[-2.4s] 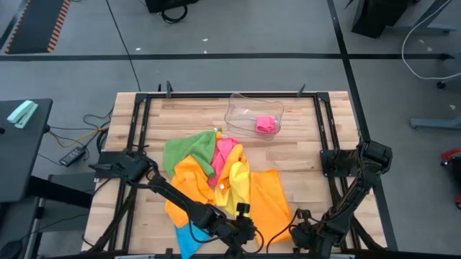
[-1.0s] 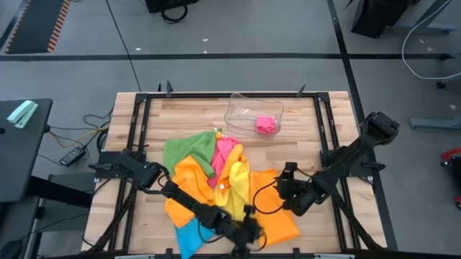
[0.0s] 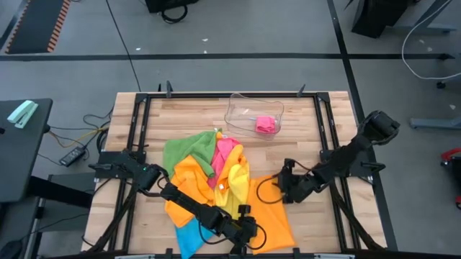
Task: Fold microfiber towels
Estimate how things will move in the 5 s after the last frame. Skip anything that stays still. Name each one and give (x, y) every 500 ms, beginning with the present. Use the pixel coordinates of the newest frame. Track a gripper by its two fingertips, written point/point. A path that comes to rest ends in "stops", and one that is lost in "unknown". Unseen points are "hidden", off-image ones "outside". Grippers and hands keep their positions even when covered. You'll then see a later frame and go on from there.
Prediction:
orange microfiber towel: (268, 214) (267, 212) (268, 213) (268, 214) (268, 214) (268, 214) (269, 215) (269, 213) (266, 207) (265, 204) (265, 202)
robot's left gripper: (253, 237)/(252, 242) (252, 237)/(252, 243) (252, 237)/(252, 242) (254, 239)/(253, 245) (253, 236)/(252, 242) (253, 236)/(252, 242) (254, 237)/(253, 243) (258, 241)/(253, 254) (260, 229)/(258, 243) (262, 225)/(263, 240) (259, 226)/(260, 240)
robot's right gripper: (272, 182)/(273, 175) (275, 171)/(276, 166) (277, 196)/(276, 191) (280, 234)/(278, 228) (286, 250)/(283, 243) (286, 241)/(284, 236) (288, 241)/(288, 240) (289, 231)/(289, 231) (280, 211)/(280, 211) (278, 209)/(278, 208) (275, 204)/(275, 204)

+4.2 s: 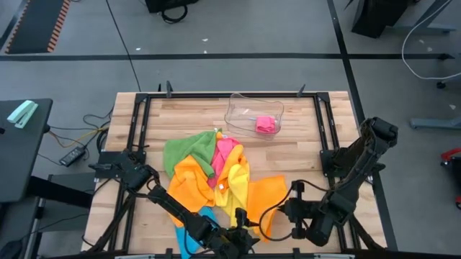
orange microfiber towel: (265, 204) (265, 203) (264, 202) (264, 201) (265, 204) (270, 221) (267, 235) (254, 233) stops
robot's left gripper: (260, 225)/(260, 239) (260, 225)/(261, 239) (259, 224)/(261, 238) (261, 221)/(262, 232) (258, 233)/(258, 233) (260, 236)/(260, 238) (264, 225)/(264, 227) (261, 226)/(261, 227) (259, 237)/(259, 238) stops
robot's right gripper: (278, 208)/(278, 208) (277, 208)/(277, 207) (273, 203)/(274, 202) (273, 203)/(273, 202) (279, 212)/(279, 211) (291, 237)/(291, 235) (298, 228)/(296, 222) (282, 225)/(280, 219) (268, 235)/(263, 223) (265, 242)/(257, 229) (267, 241)/(260, 230)

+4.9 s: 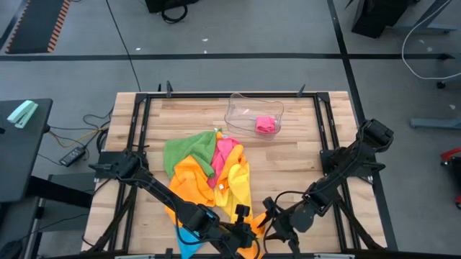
orange microfiber towel: (252, 237) (252, 237) (252, 237) (252, 237) (253, 238) (272, 249) (286, 256) (279, 241) (272, 226) (264, 212) (264, 213)
robot's left gripper: (258, 237)/(258, 238) (258, 234)/(258, 235) (258, 234)/(258, 235) (258, 233)/(258, 234) (258, 234)/(258, 235) (268, 257)/outside outside (264, 205)/(264, 207) (249, 185)/(249, 186) (242, 188)/(242, 190) (235, 192)/(235, 194)
robot's right gripper: (264, 240)/(258, 229) (267, 236)/(262, 224) (271, 228)/(267, 217) (270, 219)/(268, 215) (272, 220)/(272, 220) (292, 251)/(292, 250) (308, 256)/(307, 255) (289, 197)/(289, 197) (282, 178)/(282, 177) (279, 175)/(279, 175) (273, 183)/(273, 182)

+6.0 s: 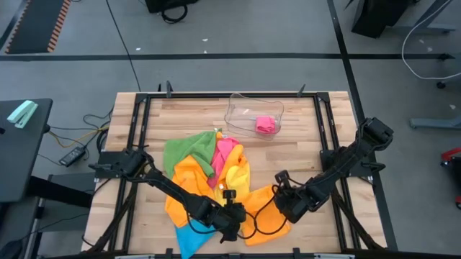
robot's left gripper: (243, 214)/(243, 216) (243, 217)/(243, 219) (242, 218)/(242, 220) (240, 220)/(240, 221) (239, 220)/(238, 221) (236, 223)/(236, 226) (238, 223)/(237, 233) (244, 218)/(244, 226) (244, 221)/(243, 229) (248, 224)/(247, 233) (237, 207)/(237, 214)
robot's right gripper: (277, 194)/(277, 193) (279, 201)/(278, 199) (280, 208)/(278, 206) (281, 214)/(277, 206) (280, 214)/(277, 206) (278, 215)/(275, 206) (279, 216)/(276, 207) (279, 214)/(276, 205) (275, 218)/(272, 209) (279, 229)/(276, 220) (273, 214)/(271, 205)

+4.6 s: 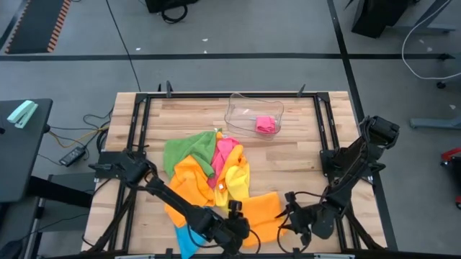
robot's left gripper: (248, 219)/(247, 228) (235, 205)/(235, 211) (233, 199)/(234, 206) (235, 201)/(237, 212) (236, 206)/(237, 214) (238, 209)/(238, 210) (236, 211)/(236, 211) (236, 213)/(236, 214) (232, 221)/(232, 222) (236, 219)/(235, 225) (238, 213)/(238, 225)
robot's right gripper: (278, 226)/(275, 217) (274, 211)/(271, 203) (273, 200)/(271, 191) (271, 203)/(268, 188) (270, 201)/(267, 187) (271, 203)/(268, 188) (272, 209)/(268, 193) (266, 230)/(262, 213) (260, 233)/(256, 217) (260, 234)/(256, 217) (266, 232)/(262, 216)

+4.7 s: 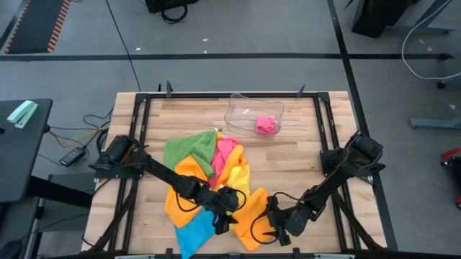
orange microfiber towel: (255, 219) (255, 219) (254, 219) (254, 219) (255, 219) (253, 222) (253, 226) (253, 230) stops
robot's left gripper: (238, 214)/(237, 224) (238, 210)/(239, 221) (237, 214)/(237, 223) (238, 211)/(238, 221) (238, 212)/(238, 220) (237, 222)/(237, 222) (236, 227)/(236, 228) (233, 229)/(233, 230) stops
robot's right gripper: (262, 234)/(258, 218) (263, 231)/(259, 217) (257, 227)/(252, 214) (256, 227)/(252, 216) (258, 225)/(253, 213) (262, 214)/(259, 202) (247, 220)/(241, 209) (252, 224)/(243, 211) (262, 224)/(255, 214) (271, 225)/(265, 216) (269, 218)/(264, 208)

